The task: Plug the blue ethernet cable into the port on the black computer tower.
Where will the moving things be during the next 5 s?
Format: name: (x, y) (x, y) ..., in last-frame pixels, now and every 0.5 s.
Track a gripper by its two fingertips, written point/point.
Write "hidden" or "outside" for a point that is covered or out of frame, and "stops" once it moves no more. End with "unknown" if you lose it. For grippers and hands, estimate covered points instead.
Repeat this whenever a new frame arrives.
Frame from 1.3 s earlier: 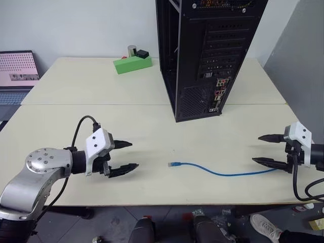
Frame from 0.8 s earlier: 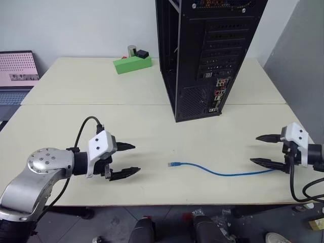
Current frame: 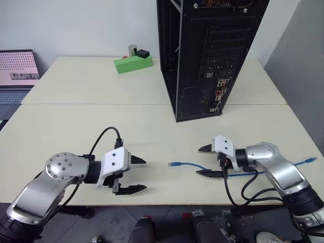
blue ethernet cable: (243, 172) (243, 171) (242, 170) (236, 167) (233, 166) stops
left gripper: (146, 162)/(147, 187) (146, 161)/(148, 184) (147, 157)/(150, 179) (157, 153)/(160, 173) (162, 154)/(164, 165) (163, 155)/(164, 159) (165, 151)/(166, 156) (169, 149)/(168, 155) (171, 146)/(169, 153) (171, 144)/(168, 151) (168, 142)/(168, 152)
right gripper: (198, 150)/(196, 172) (190, 157)/(189, 169) (187, 160)/(187, 162) (181, 156)/(181, 158) (179, 154)/(179, 157) (179, 153)/(180, 158) (188, 146)/(187, 158) (183, 145)/(180, 158) (177, 147)/(174, 157) (176, 147)/(174, 153) (178, 147)/(177, 151)

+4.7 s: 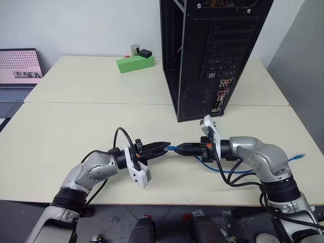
blue ethernet cable: (232, 167) (233, 169) (254, 156) (260, 153) (260, 151) (258, 150) (257, 149) (256, 148) (255, 148) (252, 145) (249, 143)
left gripper: (171, 143)/(168, 150) (167, 141)/(168, 152) (173, 127)/(182, 140) (181, 114)/(192, 125) (184, 108)/(196, 119) (183, 106)/(196, 117) stops
right gripper: (176, 147)/(174, 150) (180, 147)/(179, 151) (216, 115)/(214, 118) (224, 105)/(222, 108) (227, 101)/(225, 103) (227, 100)/(224, 102) (227, 98)/(225, 100) (226, 97)/(224, 99) (225, 96)/(222, 98) (220, 95)/(218, 97) (217, 93)/(214, 95)

